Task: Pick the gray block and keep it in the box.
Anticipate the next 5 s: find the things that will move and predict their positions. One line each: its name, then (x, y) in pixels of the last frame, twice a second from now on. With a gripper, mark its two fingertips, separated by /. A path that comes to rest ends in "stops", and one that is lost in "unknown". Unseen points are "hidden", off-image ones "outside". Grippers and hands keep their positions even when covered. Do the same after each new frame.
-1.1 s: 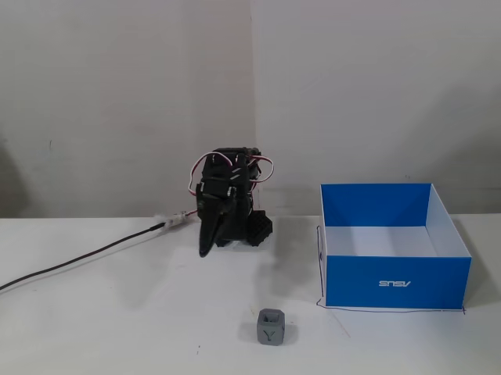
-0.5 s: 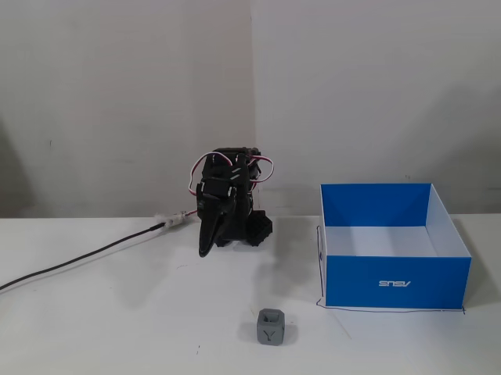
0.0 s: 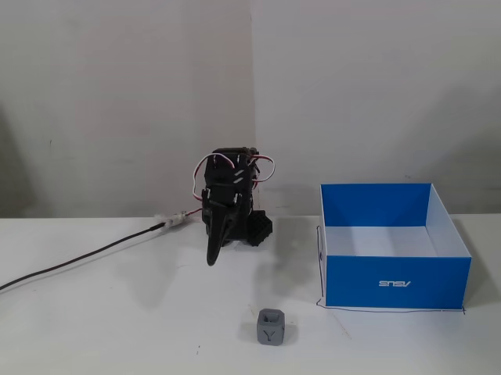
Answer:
gray block: (271, 327) (271, 327) (271, 327) (271, 327) (271, 327) (270, 326) (268, 322) (265, 319) (290, 288) (332, 238) (375, 189)
gripper: (213, 268)/(213, 268) (230, 219)/(230, 219) (247, 235)/(247, 235) (273, 267)/(275, 268) (260, 288)/(277, 303) (257, 307)/(274, 330) (257, 312)/(274, 335) (260, 314)/(268, 325) (261, 276)/(270, 284) (311, 219)/(326, 216) (364, 195)/(381, 187)

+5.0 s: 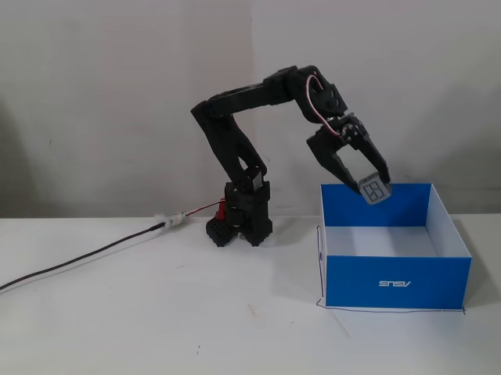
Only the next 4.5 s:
gripper: (364, 195)/(381, 187) (369, 218)/(390, 211) (362, 219)/(363, 219) (309, 205)/(309, 205) (244, 237)/(244, 237) (232, 259)/(232, 259) (228, 263)/(228, 262) (223, 271)/(223, 271) (198, 269)/(198, 269) (199, 269)/(199, 269)

